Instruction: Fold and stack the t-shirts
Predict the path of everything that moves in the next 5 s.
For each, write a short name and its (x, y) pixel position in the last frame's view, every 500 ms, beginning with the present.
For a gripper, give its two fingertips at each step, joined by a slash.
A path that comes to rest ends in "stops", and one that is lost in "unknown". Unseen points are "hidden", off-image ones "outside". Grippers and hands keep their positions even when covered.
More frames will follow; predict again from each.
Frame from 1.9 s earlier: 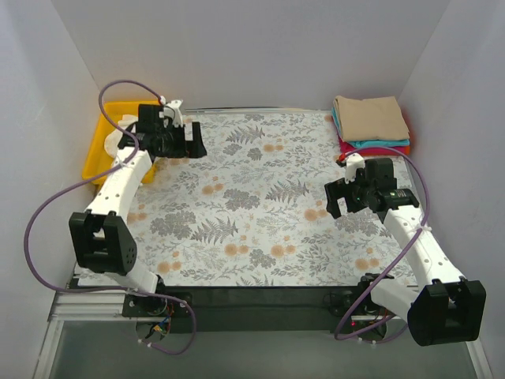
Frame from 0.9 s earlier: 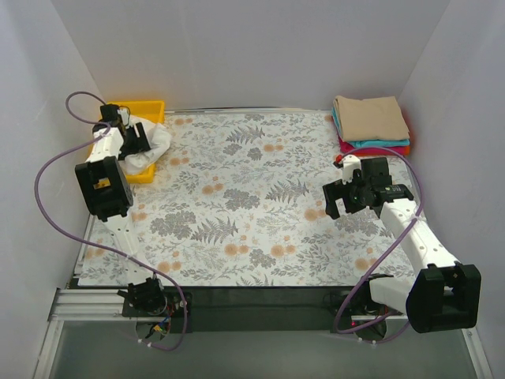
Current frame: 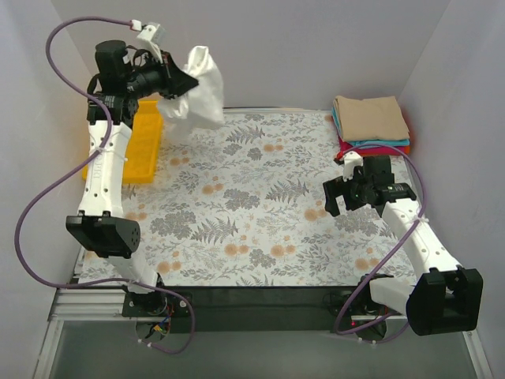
white t-shirt: (193, 96) (235, 164) (269, 218) (269, 218) (269, 217) (280, 205) (289, 199) (284, 204) (275, 211) (268, 218) (267, 221)
robot's left gripper: (194, 80)/(196, 80) (210, 165)/(224, 165) (235, 202)/(244, 220) (238, 178)/(251, 195) (226, 163)/(243, 174) (202, 166)/(219, 171) (217, 181)/(231, 184) (242, 176)/(244, 177) (214, 186)/(215, 188) (188, 230)/(191, 236) (216, 183)/(225, 201)
robot's right gripper: (327, 207)/(351, 197) (324, 206)/(346, 194) (321, 213)/(336, 206) (318, 185)/(332, 180) (312, 182)/(319, 180) (321, 143)/(321, 143) (330, 114)/(331, 114) (339, 123)/(339, 122) (363, 102)/(364, 102) (314, 202)/(314, 202) (321, 208)/(321, 208)

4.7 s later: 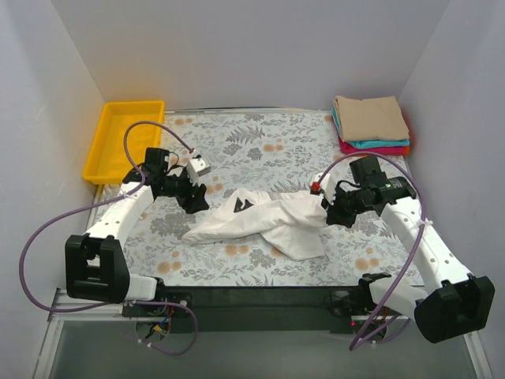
white t-shirt: (267, 221) (267, 221) (262, 215) (256, 209) (250, 203) (250, 184) (250, 165) (249, 146) (249, 164) (249, 185) (249, 206)
robot's left gripper: (203, 195)/(209, 207) (267, 180)/(270, 202) (291, 192)/(291, 200) (250, 161)/(251, 163) (220, 138)/(222, 140) (215, 139)/(217, 141) (204, 121)/(206, 122) (164, 84)/(167, 85) (190, 217)/(192, 220) (188, 238)/(192, 250) (191, 243)/(192, 248)
robot's right gripper: (326, 221)/(326, 221) (298, 200)/(299, 199) (283, 196)/(283, 196) (302, 180)/(312, 160) (308, 219)/(316, 211) (313, 239)/(319, 229) (319, 209)/(319, 209) (357, 105)/(358, 105) (343, 192)/(344, 192) (343, 206)/(343, 206) (343, 207)/(343, 207)

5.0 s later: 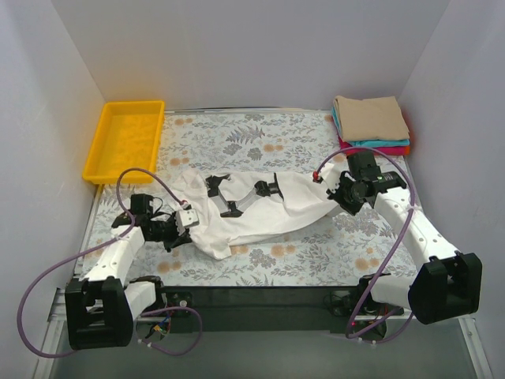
white t-shirt: (249, 208) (255, 164) (257, 164) (255, 186) (254, 209) (252, 211) (250, 208) (252, 217) stops
robot's left gripper: (192, 238)/(192, 241) (162, 124)/(165, 126) (108, 102)/(114, 105) (79, 110)/(87, 112) (162, 161)/(165, 162) (175, 146)/(177, 147) (179, 140)/(181, 141) (175, 158)/(178, 159) (180, 203)/(183, 205) (175, 186)/(183, 192) (176, 189)/(182, 191)
robot's right gripper: (343, 207)/(343, 207) (365, 130)/(366, 130) (435, 91)/(436, 91) (441, 84)/(442, 83) (345, 138)/(346, 137) (330, 138)/(330, 138) (332, 133)/(333, 132) (334, 145)/(334, 145) (332, 167)/(333, 165) (336, 162)/(339, 152) (327, 172)/(328, 167)

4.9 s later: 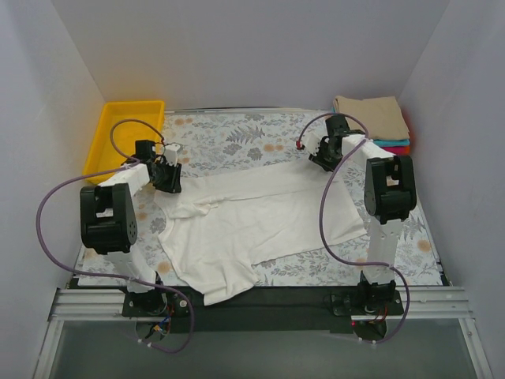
white t-shirt: (253, 223) (245, 214) (245, 214) (245, 214) (245, 214) (245, 214) (245, 214) (245, 213) (247, 211) stops
robot's left gripper: (175, 189)/(182, 190) (180, 162)/(187, 163) (179, 154)/(190, 157) (178, 167)/(189, 170) (197, 183)/(210, 192) (207, 201)/(218, 212) (209, 201)/(220, 213) (209, 207)/(218, 216) (210, 203)/(218, 211) stops
robot's right gripper: (326, 171)/(328, 166) (331, 185)/(335, 178) (337, 185)/(340, 177) (336, 173)/(341, 168) (341, 172)/(348, 170) (334, 174)/(341, 174) (332, 179)/(340, 180) (336, 176)/(337, 176) (338, 168)/(340, 168) (339, 167)/(340, 167) (342, 156)/(342, 156)

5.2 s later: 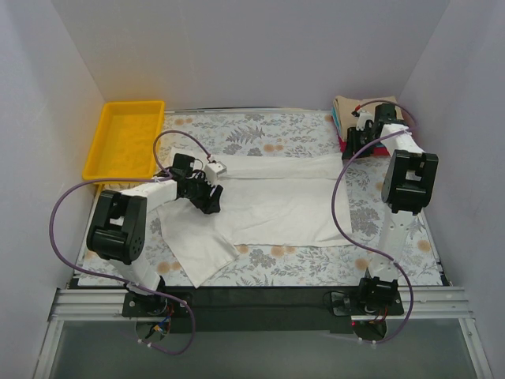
robot's left gripper: (211, 201)/(220, 210) (200, 169)/(209, 174) (193, 173)/(203, 181) (204, 181)/(209, 189) (207, 182)/(212, 189) (208, 183)/(210, 185) (212, 179)/(213, 181) (204, 183)/(209, 191) (196, 176)/(204, 183) (198, 180)/(200, 181) (192, 192)/(197, 196)
robot's right gripper: (343, 158)/(348, 158) (340, 157)/(343, 155) (326, 178)/(330, 175) (327, 178)/(331, 175) (327, 178)/(331, 174) (327, 178)/(331, 174) (327, 178)/(331, 174) (330, 179)/(334, 174) (333, 179)/(337, 174) stops

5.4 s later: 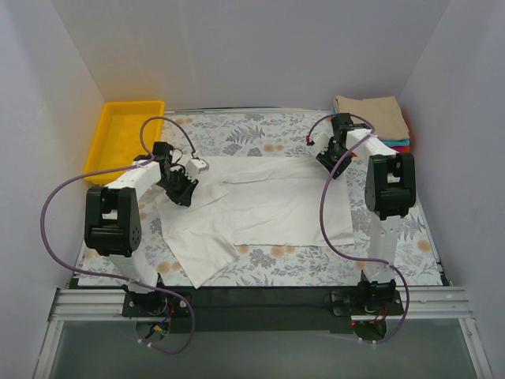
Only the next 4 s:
robot's left gripper: (188, 202)/(191, 206) (183, 201)/(188, 206) (186, 191)/(192, 195) stops
robot's right gripper: (335, 178)/(338, 174) (338, 184)/(342, 180) (335, 176)/(339, 172) (342, 176)/(348, 172) (342, 173)/(346, 172) (340, 176)/(344, 175) (342, 176)/(342, 176) (345, 175)/(345, 175) (347, 181)/(347, 181)

